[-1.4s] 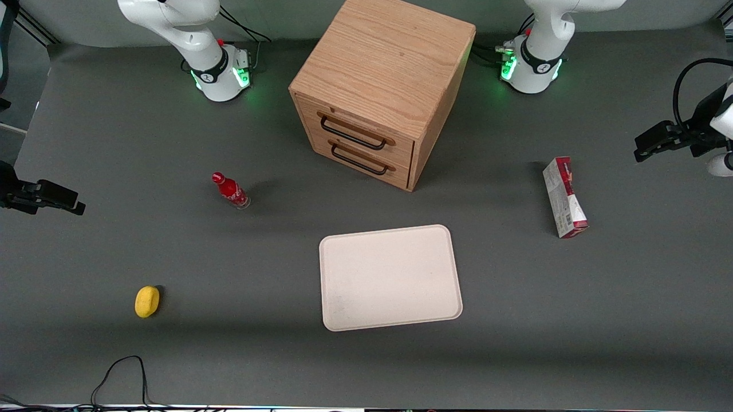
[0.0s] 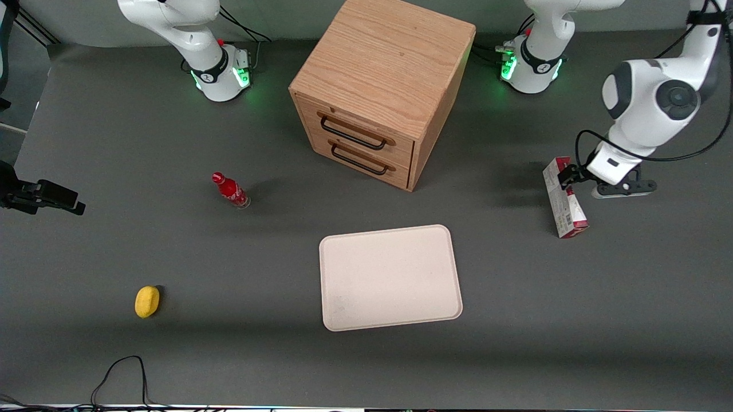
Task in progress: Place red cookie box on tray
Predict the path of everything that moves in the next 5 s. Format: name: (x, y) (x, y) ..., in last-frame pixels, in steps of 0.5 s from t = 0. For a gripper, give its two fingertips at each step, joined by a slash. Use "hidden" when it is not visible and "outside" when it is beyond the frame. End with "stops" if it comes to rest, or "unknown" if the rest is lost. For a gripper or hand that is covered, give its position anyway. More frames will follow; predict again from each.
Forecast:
red cookie box: (565, 197) (565, 197) (566, 197) (573, 200) (617, 205) (584, 223) (543, 242) (501, 252) (460, 263) (441, 267) (442, 267)
gripper: (566, 186)/(600, 183) (551, 186)/(582, 184) (554, 189)/(572, 187) (567, 192)/(571, 191) (609, 196)/(612, 196) (615, 192)/(619, 191) (527, 231)/(531, 230) (460, 253)/(464, 253) (434, 262)/(437, 261) (435, 259)/(438, 258) (439, 266)/(454, 264)

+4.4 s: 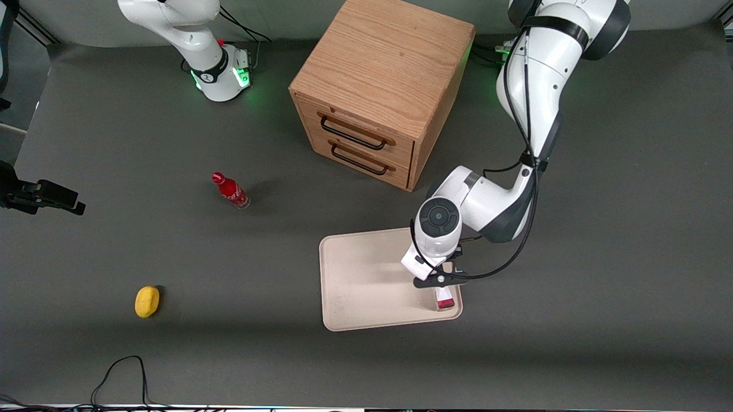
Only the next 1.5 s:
gripper: (435, 259)/(438, 259) (437, 262)/(446, 261) (485, 267)/(524, 264) (585, 230)/(630, 224)

